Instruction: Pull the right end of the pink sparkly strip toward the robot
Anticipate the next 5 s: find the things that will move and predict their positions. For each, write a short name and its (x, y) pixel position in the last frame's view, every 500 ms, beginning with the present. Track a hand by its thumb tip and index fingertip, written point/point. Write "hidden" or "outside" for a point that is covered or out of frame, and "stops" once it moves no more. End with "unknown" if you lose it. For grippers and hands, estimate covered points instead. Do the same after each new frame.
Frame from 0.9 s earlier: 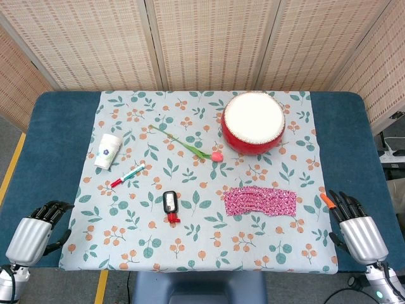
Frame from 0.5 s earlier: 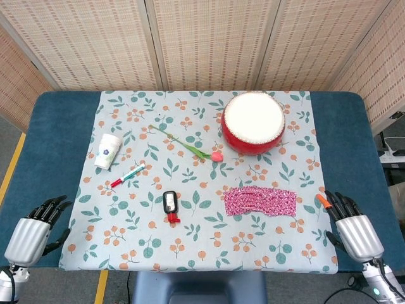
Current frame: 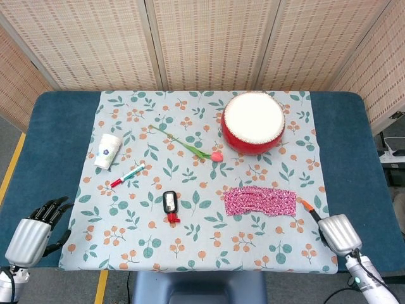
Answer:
pink patterned playing card: (287, 203) (287, 203) (288, 203) (294, 206) (301, 214) (309, 235) (318, 255) stops
pink patterned playing card: (282, 202) (282, 202) (282, 202) (282, 202) (282, 202) (282, 202) (282, 202) (282, 202) (283, 202) (287, 200) (301, 196)
right robot hand: (320, 232)/(303, 201) (308, 233)/(291, 206) (305, 234)/(288, 206) (309, 235)/(294, 209) (314, 240)/(301, 219) (311, 245)/(301, 229) (303, 241)/(292, 222) (300, 234)/(283, 206) (299, 230)/(283, 203) (301, 226)/(288, 202) (311, 221)/(301, 197)

